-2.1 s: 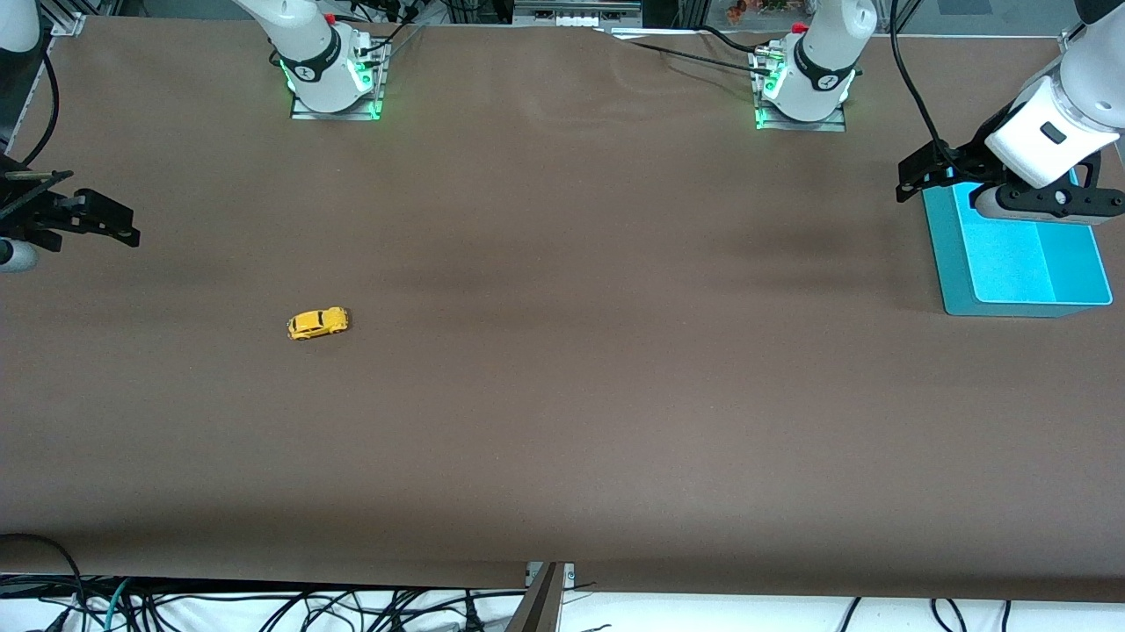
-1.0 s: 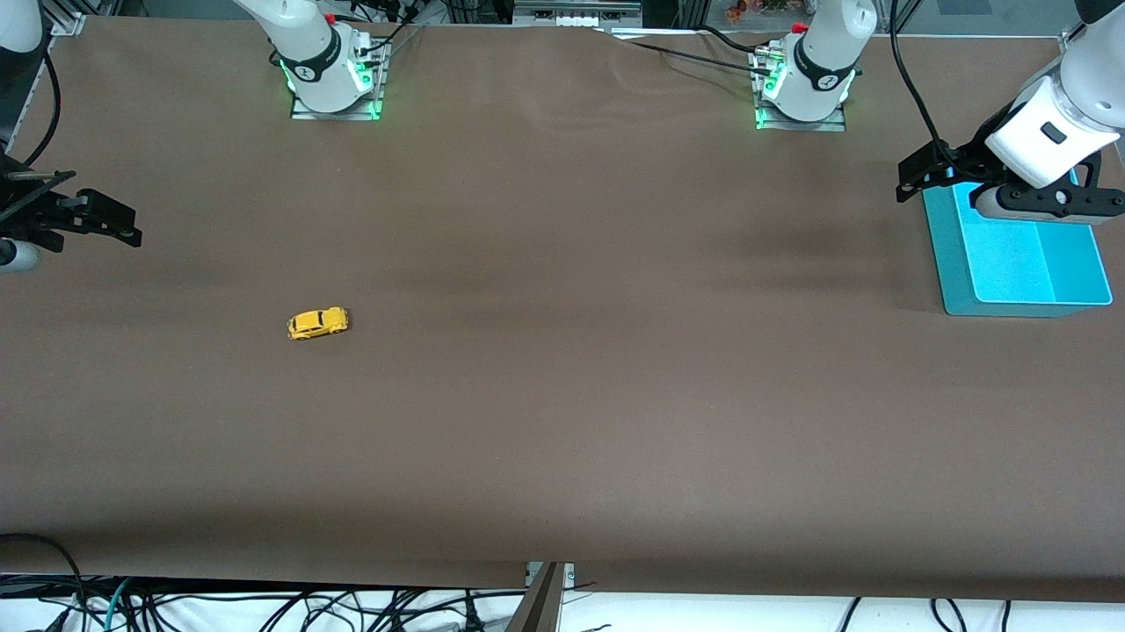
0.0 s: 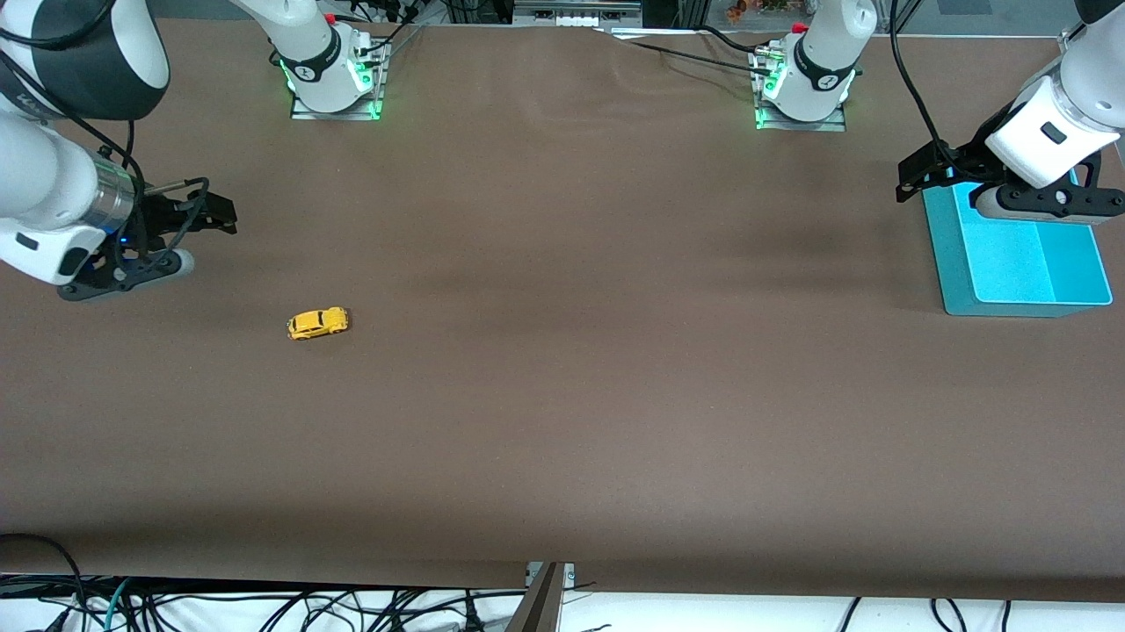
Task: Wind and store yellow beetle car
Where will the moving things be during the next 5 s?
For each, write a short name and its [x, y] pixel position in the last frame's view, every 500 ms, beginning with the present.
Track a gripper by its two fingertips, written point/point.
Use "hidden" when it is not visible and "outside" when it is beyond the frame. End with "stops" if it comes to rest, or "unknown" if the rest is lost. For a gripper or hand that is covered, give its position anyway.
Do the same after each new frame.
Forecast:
yellow toy beetle car: [318, 323] [318, 323] [318, 323] [318, 323] [318, 323] [318, 323] [318, 323] [316, 321] [299, 321] [259, 321] [271, 321]
robot's right gripper: [166, 246]/[229, 227] [215, 283]/[258, 244] [266, 310]/[287, 264] [290, 324]/[299, 279] [306, 341]/[307, 298] [309, 340]/[307, 301] [310, 331]/[309, 314] [308, 327]/[310, 309] [296, 327]/[299, 310] [241, 328]/[244, 310] [230, 327]/[234, 310]

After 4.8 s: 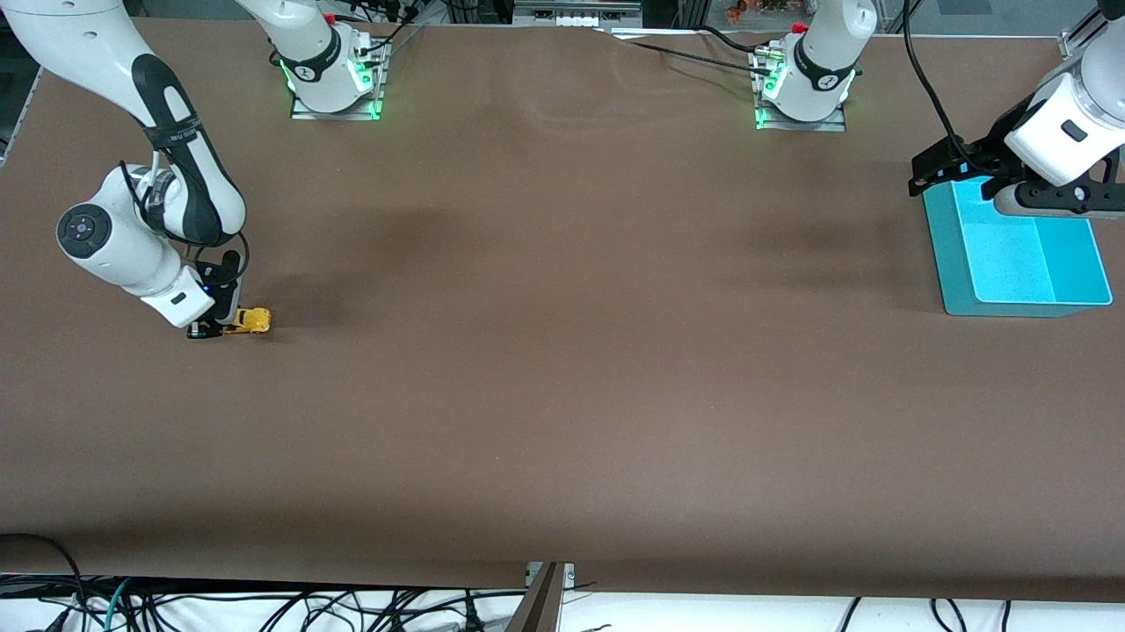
yellow toy beetle car: [243, 321] [322, 321] [410, 321] [604, 323] [799, 324] [922, 325] [946, 325] stops
robot's left gripper: [914, 188]/[981, 191] [914, 188]/[981, 191] [914, 188]/[981, 190] [923, 188]/[989, 189] [916, 188]/[980, 188] [896, 220]/[953, 217] [901, 241]/[953, 243] [906, 278]/[950, 296] [931, 307]/[963, 343] [934, 311]/[956, 352] [932, 304]/[949, 346]
robot's right gripper: [230, 327]/[233, 310] [233, 338]/[238, 303] [220, 350]/[227, 305] [206, 358]/[219, 309] [184, 361]/[214, 309] [177, 333]/[223, 294] [165, 299]/[220, 278] [149, 283]/[208, 270] [128, 273]/[193, 263] [87, 272]/[157, 266] [54, 262]/[130, 257]

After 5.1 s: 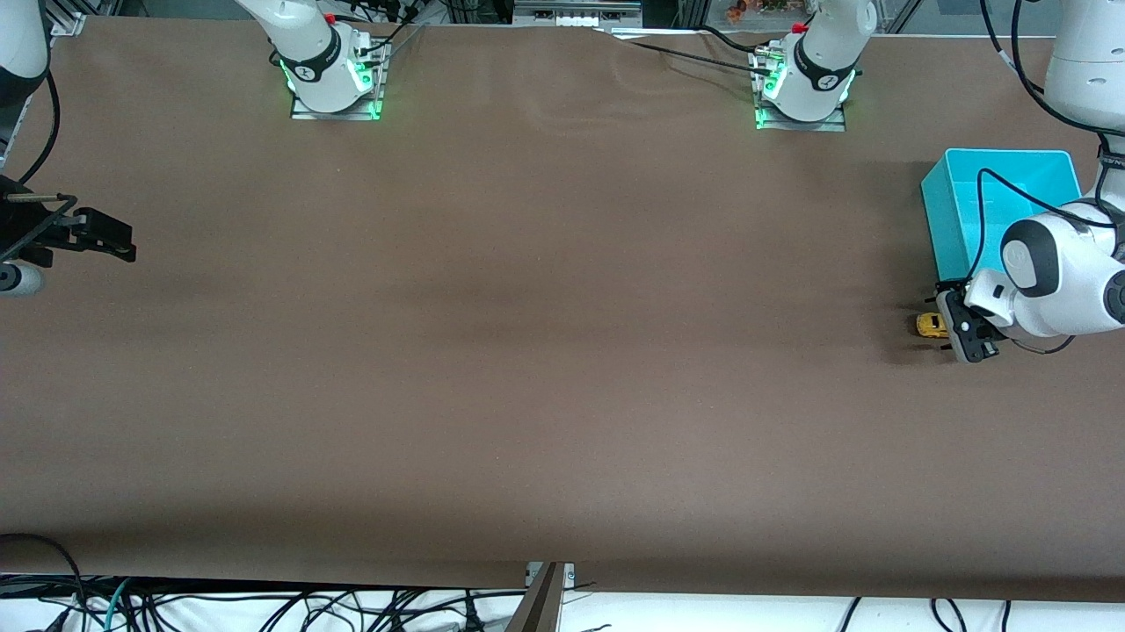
yellow toy beetle car: [946, 325] [944, 321] [934, 322] [954, 300] [1020, 232] [1031, 196] [998, 195] [986, 204] stops
robot's left gripper: [932, 302]/[948, 345] [933, 299]/[944, 336] [923, 314]/[928, 336] [948, 291]/[948, 316] [1033, 222]/[1029, 247] [1031, 179]/[1031, 202] [992, 185]/[992, 206] [977, 192]/[978, 213] [1000, 170]/[1000, 214] [1067, 183]/[1076, 235] [1051, 210]/[1077, 264]
robot's right gripper: [55, 260]/[130, 255] [56, 245]/[131, 241] [66, 230]/[138, 232] [89, 228]/[156, 228] stops

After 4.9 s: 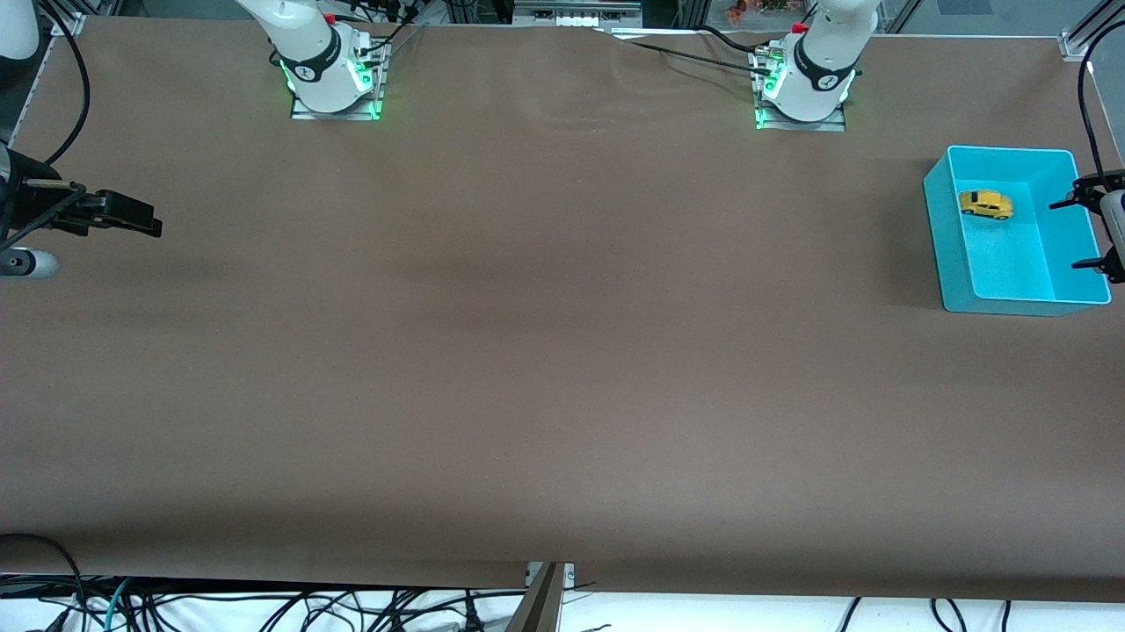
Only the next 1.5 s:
robot's left gripper: [1057, 207]/[1079, 261] [994, 197]/[1047, 243] [959, 193]/[1034, 218] [923, 186]/[999, 188]

